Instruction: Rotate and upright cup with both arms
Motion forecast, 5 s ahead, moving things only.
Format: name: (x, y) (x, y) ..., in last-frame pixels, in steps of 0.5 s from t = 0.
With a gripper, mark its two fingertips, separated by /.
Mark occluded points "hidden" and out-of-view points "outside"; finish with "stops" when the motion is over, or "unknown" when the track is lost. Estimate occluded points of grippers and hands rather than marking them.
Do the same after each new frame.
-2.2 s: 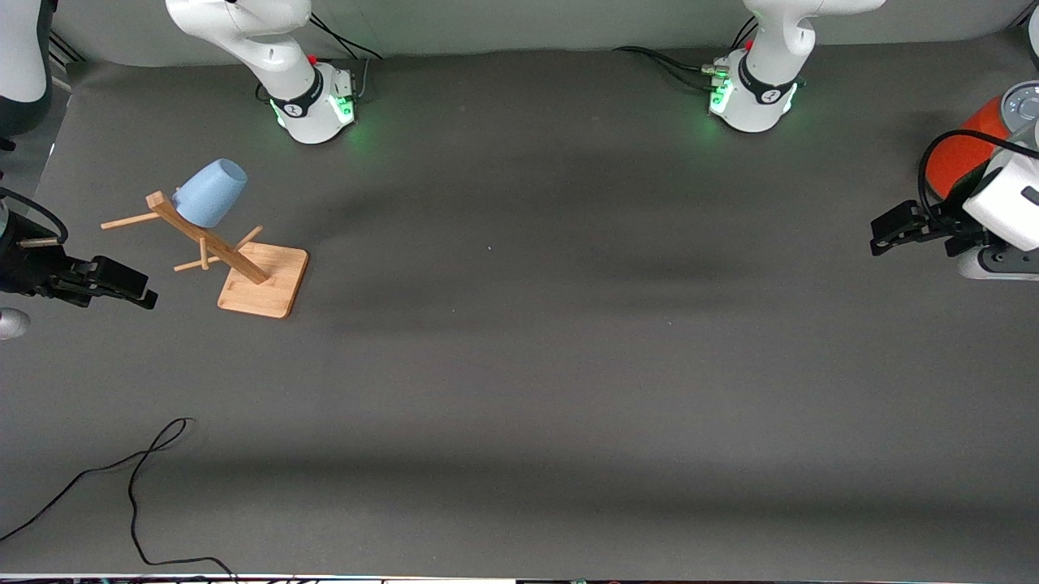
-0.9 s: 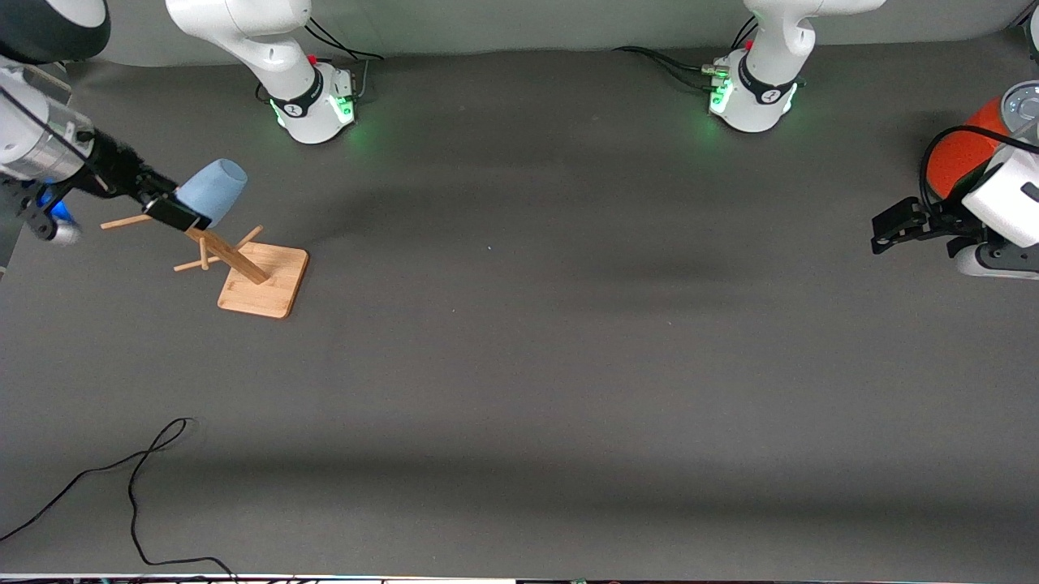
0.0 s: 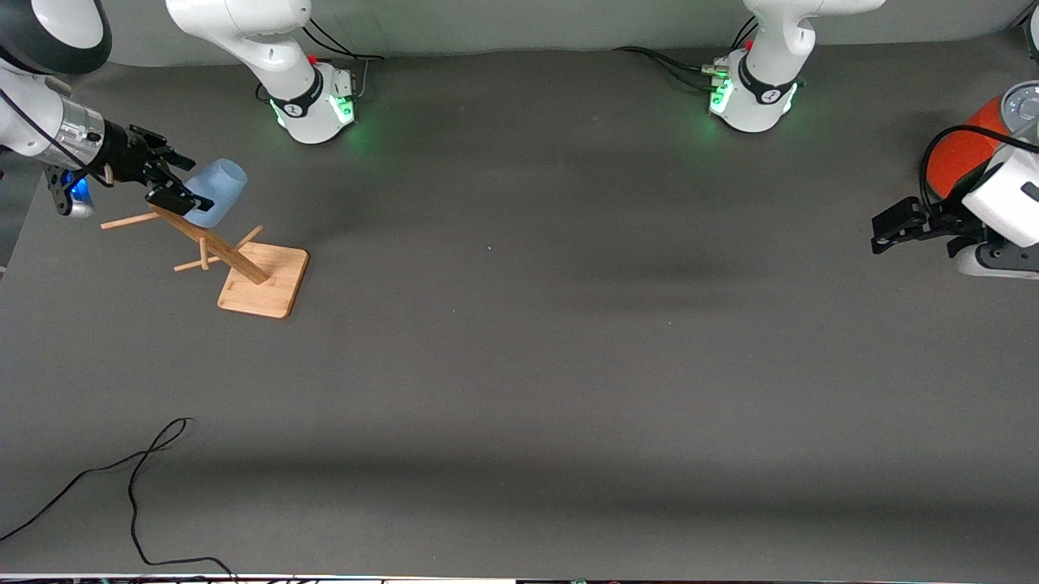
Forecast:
light blue cup: (211, 193) (214, 193) (218, 190) (232, 177) (284, 173) (412, 207) (494, 251) (523, 243) (523, 246) (523, 249) (527, 260)
robot's left gripper: (877, 248)/(948, 252) (877, 248)/(948, 252) (877, 248)/(948, 252) (877, 248)/(948, 252) (877, 248)/(948, 251) (876, 247)/(948, 251) (877, 248)/(948, 252) (877, 247)/(948, 251) (874, 244)/(945, 246) (863, 239)/(933, 242) (817, 236)/(885, 237)
robot's right gripper: (193, 168)/(211, 205) (207, 184)/(221, 214) (210, 184)/(223, 213) (212, 167)/(222, 198) (267, 153)/(275, 187) (403, 198)/(410, 236) (492, 243)/(502, 277) (509, 230)/(519, 261) (509, 227)/(521, 262) (510, 223)/(522, 261) (491, 199)/(514, 240)

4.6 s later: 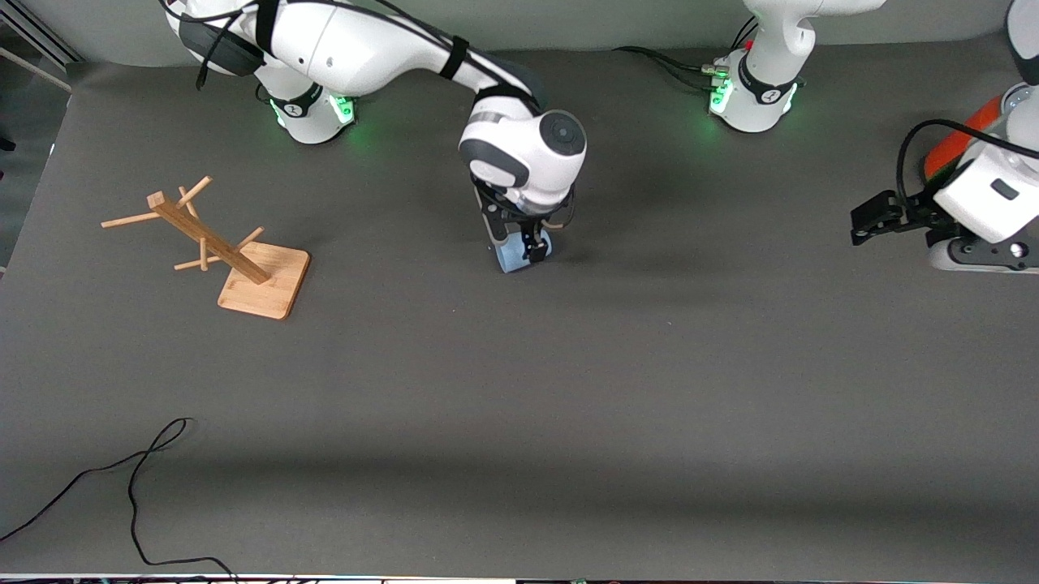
light blue cup: (523, 250) (528, 262) (533, 271) (536, 277) (536, 277) (537, 277) (540, 278) (543, 276) (537, 271) (534, 268) (547, 261)
robot's left gripper: (856, 239)/(926, 241) (810, 235)/(878, 236) (690, 220)/(754, 214) (563, 227)/(622, 210) (487, 255)/(536, 233) (496, 279)/(536, 259) (515, 290)/(551, 270) (526, 285)/(560, 265) (543, 264)/(548, 260) (543, 258)/(545, 257) (571, 225)/(574, 224)
robot's right gripper: (512, 217)/(526, 255) (476, 202)/(503, 243) (349, 238)/(390, 275) (164, 253)/(214, 275) (124, 260)/(177, 268) (130, 259)/(186, 266) stops

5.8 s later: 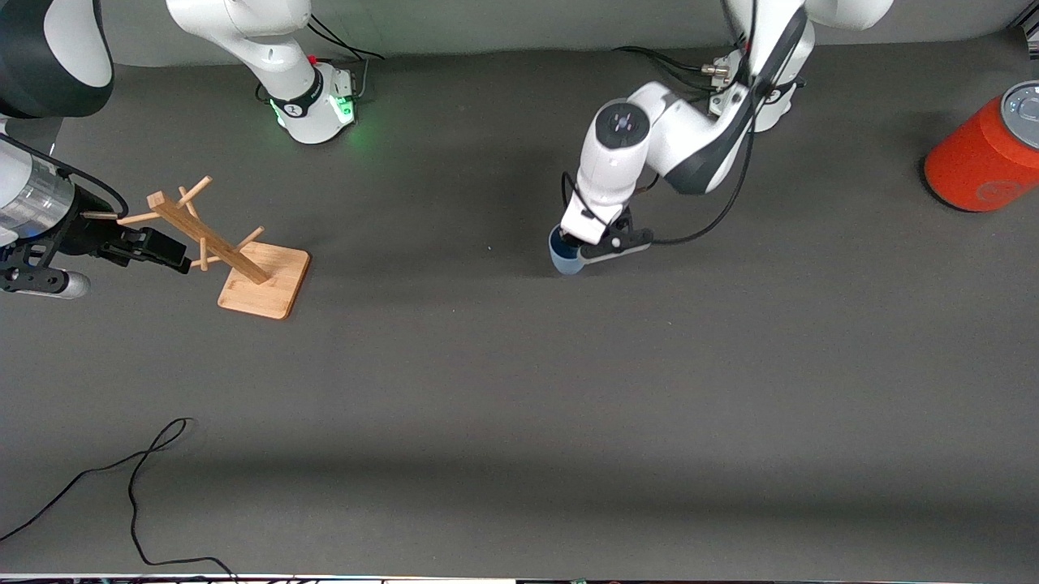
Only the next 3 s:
robot's left gripper: (582, 249)/(585, 248) (579, 263)/(581, 263) (576, 270)/(585, 267) (568, 269)/(611, 257) (652, 225)/(707, 211) (835, 209)/(897, 202) (874, 231)/(940, 227)
robot's right gripper: (131, 261)/(186, 268) (131, 261)/(186, 267) (130, 261)/(185, 268) (128, 261)/(183, 268) (125, 261)/(180, 268) (112, 270)/(167, 273) (115, 272)/(171, 273)

